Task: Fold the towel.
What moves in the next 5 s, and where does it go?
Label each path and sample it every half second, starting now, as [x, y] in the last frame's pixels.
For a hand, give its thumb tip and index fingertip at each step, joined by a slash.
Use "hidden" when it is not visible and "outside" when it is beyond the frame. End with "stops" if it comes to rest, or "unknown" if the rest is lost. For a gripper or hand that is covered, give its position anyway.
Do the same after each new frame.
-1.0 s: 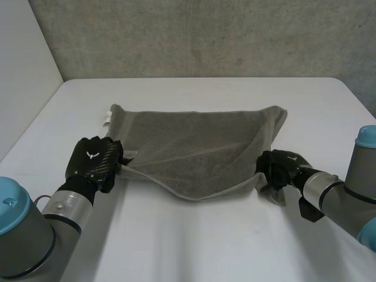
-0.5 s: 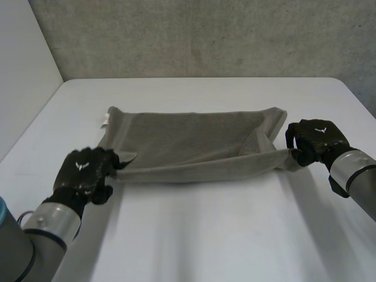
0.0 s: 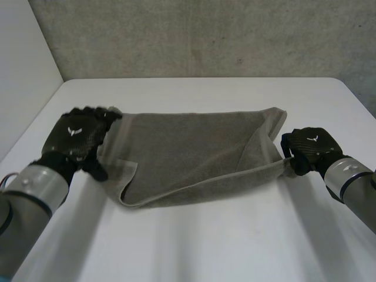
grey towel: [190, 154] [187, 156] [186, 153] [179, 155] [179, 155] [189, 153] [197, 171] [198, 166] [192, 161] [189, 164] [216, 167]
left black robot hand: [105, 179]/[122, 116] [138, 192]/[155, 143] [72, 164]/[78, 118] [88, 184]/[108, 127] [106, 217]/[129, 173] [107, 186]/[117, 169] [93, 192]/[103, 173] [100, 154]/[109, 138] [96, 147]/[111, 110] [97, 166]/[108, 111] [103, 164]/[106, 106]
right black robot hand: [293, 165]/[287, 156] [290, 170]/[284, 161] [289, 169]/[282, 160] [286, 170]/[279, 162] [286, 170]/[279, 162] [287, 169]/[280, 160] [313, 185]/[299, 174] [294, 147]/[281, 133] [288, 130]/[272, 99] [298, 167]/[283, 134] [335, 171]/[325, 151]

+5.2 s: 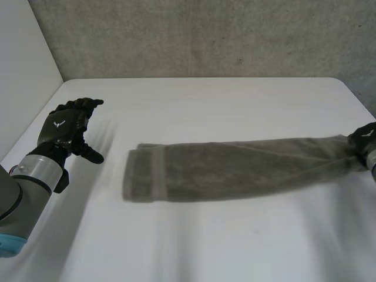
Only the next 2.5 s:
grey towel: [234, 169] [217, 168] [200, 171] [197, 171] [189, 172] [180, 173]
left black robot hand: [102, 161]/[103, 102] [109, 162]/[111, 103] [138, 165]/[146, 108] [168, 170]/[180, 116] [161, 168]/[170, 113] [154, 167]/[160, 110]
right black robot hand: [360, 161]/[351, 145] [258, 123]/[246, 98] [230, 175]/[214, 144] [254, 192]/[238, 160] [233, 182]/[215, 139] [211, 171]/[192, 118]

